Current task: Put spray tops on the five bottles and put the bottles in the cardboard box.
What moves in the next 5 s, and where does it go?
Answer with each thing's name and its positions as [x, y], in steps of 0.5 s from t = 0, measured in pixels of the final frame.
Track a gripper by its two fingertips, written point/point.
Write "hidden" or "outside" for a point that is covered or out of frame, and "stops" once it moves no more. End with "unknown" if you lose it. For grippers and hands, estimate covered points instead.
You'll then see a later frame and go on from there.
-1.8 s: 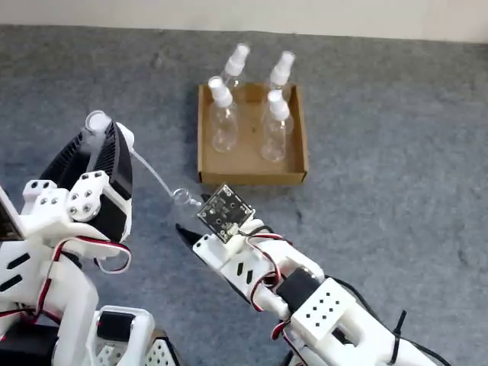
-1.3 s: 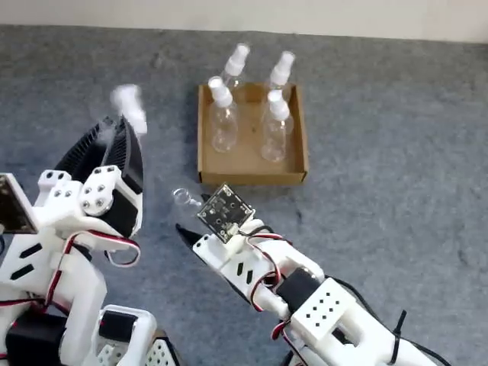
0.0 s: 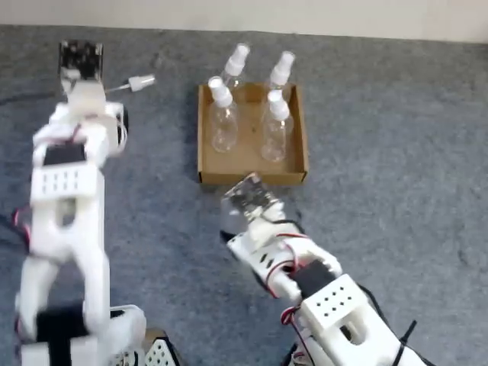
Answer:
white spray top with dip tube: [128, 85] [128, 85] [128, 85] [131, 93] [133, 100] hidden hidden hidden [131, 142] [127, 153] hidden
clear plastic bottle: [236, 215] [249, 211] stops
left gripper: [95, 103]/[120, 104] [103, 76]/[132, 70] [109, 78]/[134, 69] [110, 81]/[134, 75] [110, 84]/[134, 80] [118, 97]/[139, 101] [131, 116]/[148, 131] [139, 124]/[156, 151] [145, 133]/[161, 162] [142, 137]/[151, 153] [111, 125]/[122, 137]
right gripper: [220, 231]/[252, 203] [232, 223]/[264, 198] stops

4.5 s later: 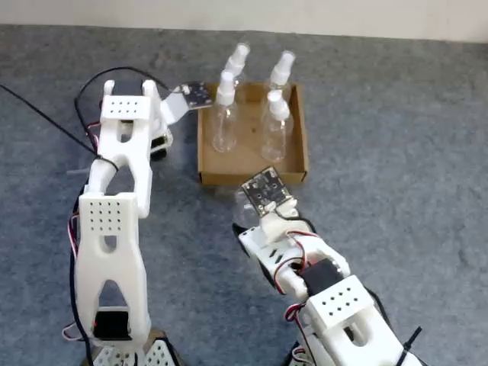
white spray top with dip tube: [127, 153] hidden [109, 151] [108, 164] [134, 175] [157, 158] [169, 143] [147, 141] [147, 142] [147, 142] [142, 138]
left gripper: [142, 137]/[151, 153] [111, 125]/[122, 137] [107, 128]/[120, 134] [108, 137]/[126, 143] [128, 145]/[151, 149] [127, 144]/[146, 147] [120, 140]/[137, 142] [98, 124]/[117, 127] [117, 111]/[136, 117] [144, 121]/[164, 128] [143, 120]/[160, 128]

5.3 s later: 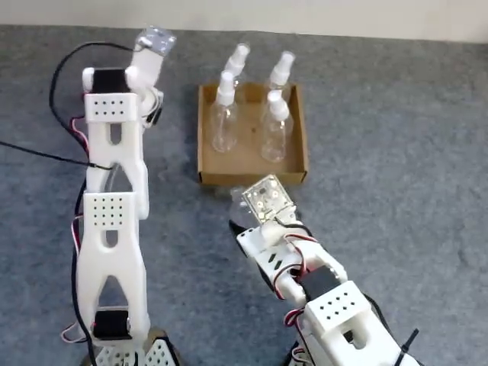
white spray top with dip tube: [133, 133] [122, 139] [123, 179] [136, 150] [162, 130] [159, 148] [159, 148] [159, 148] [159, 148] [154, 150] [136, 161]
clear plastic bottle: [245, 210] [245, 210] [238, 218] [203, 242] [202, 241] [204, 242] [210, 238] stops
left gripper: [137, 113]/[152, 121] [120, 104]/[138, 108] [120, 142]/[143, 146] [92, 147]/[117, 146] [99, 141]/[114, 142] [110, 142]/[129, 144] [138, 145]/[155, 155] [145, 137]/[158, 152] [152, 139]/[164, 154] [155, 141]/[167, 160] [140, 145]/[153, 158]
right gripper: [229, 220]/[262, 196] [229, 220]/[262, 196] [221, 228]/[252, 204] [189, 254]/[212, 223] [188, 254]/[211, 223] [191, 254]/[214, 223] [197, 250]/[221, 220] stops

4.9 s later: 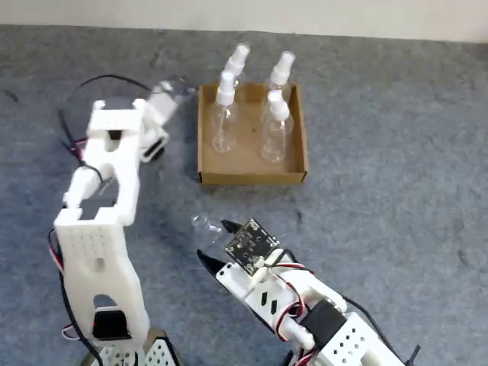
white spray top with dip tube: [138, 158] [129, 175] [129, 175] [120, 163] [99, 156] [91, 161] [94, 171] [102, 173] [116, 160] [130, 147] [145, 162]
clear plastic bottle: [210, 238] [210, 238] [210, 238] [210, 238] [209, 237] [198, 234] [181, 230] [172, 230] [178, 234] [183, 239] [187, 234]
left gripper: [143, 143]/[156, 156] [128, 154]/[145, 162] [128, 155]/[145, 164] [120, 143]/[135, 153] [99, 131]/[115, 138] [86, 133]/[106, 136] [83, 141]/[106, 142] [85, 143]/[112, 141] [96, 135]/[125, 131] [107, 127]/[137, 120] [125, 147]/[156, 143]
right gripper: [197, 249]/[221, 220] [197, 249]/[221, 220] [197, 249]/[221, 220] [197, 249]/[221, 220] [196, 248]/[221, 219] [186, 246]/[209, 216] [169, 243]/[190, 211] [160, 243]/[181, 210] [164, 247]/[184, 213] [168, 250]/[188, 217] [171, 244]/[192, 213]

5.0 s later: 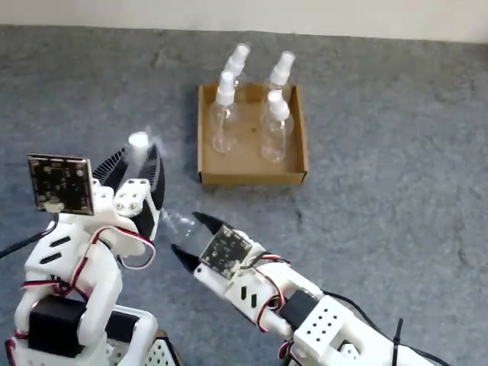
white spray top with dip tube: [145, 162] [168, 185] [181, 191] [186, 185] [200, 164] [220, 103] [210, 85] [220, 103] [243, 110] [248, 93] [238, 107]
clear plastic bottle: [187, 234] [191, 232] [202, 217] [204, 213] [211, 201] [222, 155] [214, 145] [220, 159] [228, 158] [233, 138] [227, 146]
left gripper: [125, 147]/[156, 143] [152, 174]/[179, 172] [167, 178]/[193, 178] [169, 178]/[197, 180] [165, 181]/[204, 187] [149, 171]/[184, 178] [169, 175]/[231, 202] [176, 169]/[233, 200] [172, 167]/[230, 192] [146, 162]/[184, 173] [107, 154]/[124, 155]
right gripper: [171, 244]/[192, 213] [175, 241]/[197, 210] [187, 227]/[210, 195] [190, 224]/[213, 192] [198, 213]/[223, 184] [205, 154]/[239, 130] [196, 136]/[233, 117] [202, 156]/[240, 132] [216, 156]/[255, 134] [218, 133]/[255, 115] [214, 141]/[246, 126]

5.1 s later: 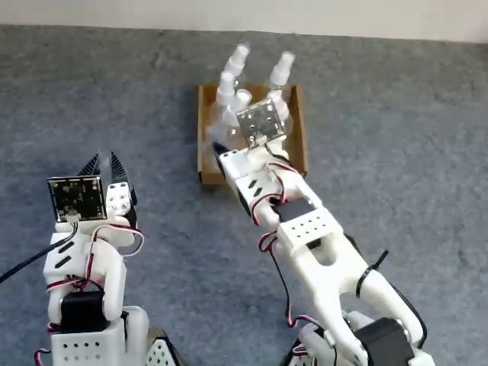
white spray top with dip tube: [236, 110] [232, 117] [230, 119] hidden hidden hidden [248, 117] [251, 115] stops
left gripper: [99, 153]/[112, 151] [101, 153]/[115, 151] [101, 153]/[115, 152] [101, 153]/[115, 152] [101, 153]/[115, 152] [102, 154]/[116, 153] [107, 169]/[121, 168] [122, 206]/[133, 205] [124, 225]/[137, 224] [128, 248]/[142, 247] [128, 248]/[142, 247]
right gripper: [213, 143]/[244, 128] [211, 148]/[242, 133] [210, 150]/[240, 134] [203, 144]/[231, 129] [197, 138]/[221, 124] [207, 146]/[227, 135] [272, 206]/[285, 201] [288, 238]/[295, 234] [291, 267]/[299, 264] stops

